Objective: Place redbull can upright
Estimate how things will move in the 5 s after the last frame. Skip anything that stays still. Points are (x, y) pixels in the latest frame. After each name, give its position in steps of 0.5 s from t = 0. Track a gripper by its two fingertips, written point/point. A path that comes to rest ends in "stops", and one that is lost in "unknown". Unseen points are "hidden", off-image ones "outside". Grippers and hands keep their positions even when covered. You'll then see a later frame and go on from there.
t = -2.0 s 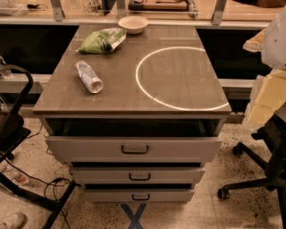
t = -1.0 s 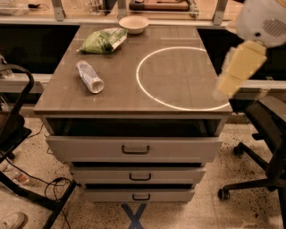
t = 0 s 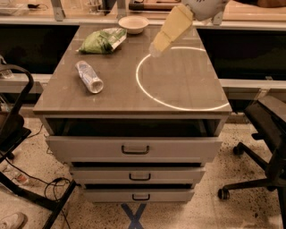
robot gripper with yellow fingers: (153, 55)/(206, 22) (144, 52)/(200, 23) (135, 49)/(194, 24) (106, 47)/(166, 15) (82, 43)/(142, 12) (65, 46)/(123, 16) (63, 59)/(113, 30) (65, 67)/(113, 42) (65, 73)/(114, 49) (62, 79)/(115, 57) (60, 81)/(115, 62)

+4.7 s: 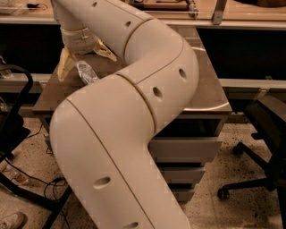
robot gripper with yellow fingers: (61, 81)/(116, 60) (60, 81)/(115, 62) (59, 81)/(115, 64) (61, 81)/(117, 66) (62, 82)/(117, 66) (60, 83)/(115, 65) (59, 83)/(114, 64) (64, 85)/(112, 68) (75, 85)/(105, 73) (82, 84)/(99, 76) (82, 85)/(99, 76)

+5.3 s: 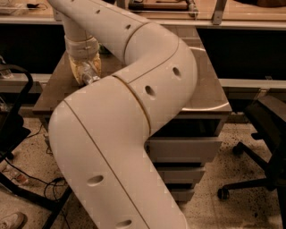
silver Red Bull can: (89, 74) (97, 66) (110, 59) (113, 58) (111, 53) (108, 48) (101, 47) (92, 47) (83, 49) (78, 52) (76, 54)
robot gripper with yellow fingers: (82, 85)/(99, 76) (87, 74)/(105, 66) (99, 63)/(114, 55) (101, 62)/(112, 52) (100, 56)/(108, 47) (98, 51)/(105, 42) (91, 51)/(98, 42) (83, 53)/(90, 43) (73, 56)/(81, 44) (68, 58)/(76, 47) (66, 59)/(74, 49)

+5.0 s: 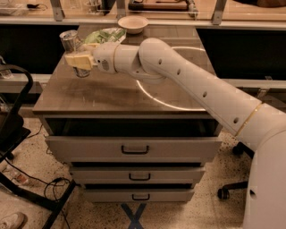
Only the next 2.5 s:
silver Red Bull can: (76, 54) (76, 59) (79, 63) (79, 63) stops
robot gripper with yellow fingers: (66, 59)/(74, 49) (67, 65)/(74, 54) (68, 68)/(76, 57) (69, 68)/(77, 58) stops

